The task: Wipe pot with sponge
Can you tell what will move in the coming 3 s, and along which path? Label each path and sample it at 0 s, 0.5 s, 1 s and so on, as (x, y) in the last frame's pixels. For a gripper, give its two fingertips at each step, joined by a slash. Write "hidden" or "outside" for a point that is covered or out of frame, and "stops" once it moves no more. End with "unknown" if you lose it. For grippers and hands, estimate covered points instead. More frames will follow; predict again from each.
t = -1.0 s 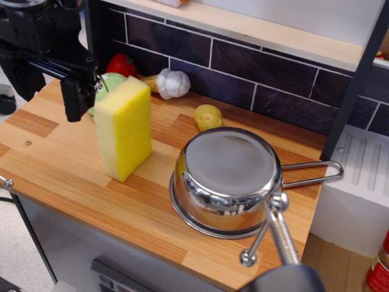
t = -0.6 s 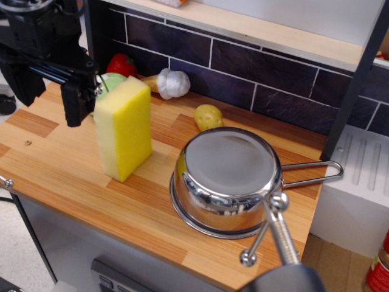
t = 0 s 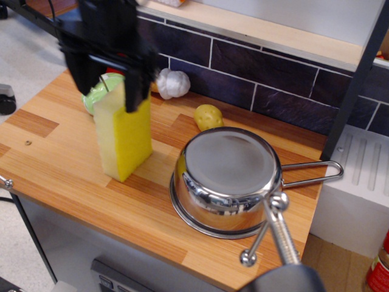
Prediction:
yellow sponge: (123, 128) (123, 130) (133, 125) (174, 90) (215, 108) (219, 123) (234, 139)
black robot gripper: (92, 91)/(132, 108) (100, 116)/(138, 135) (113, 116)/(139, 128) (157, 77)/(180, 88) (201, 100)/(226, 107) (208, 117)/(232, 123) (236, 136)/(260, 142)

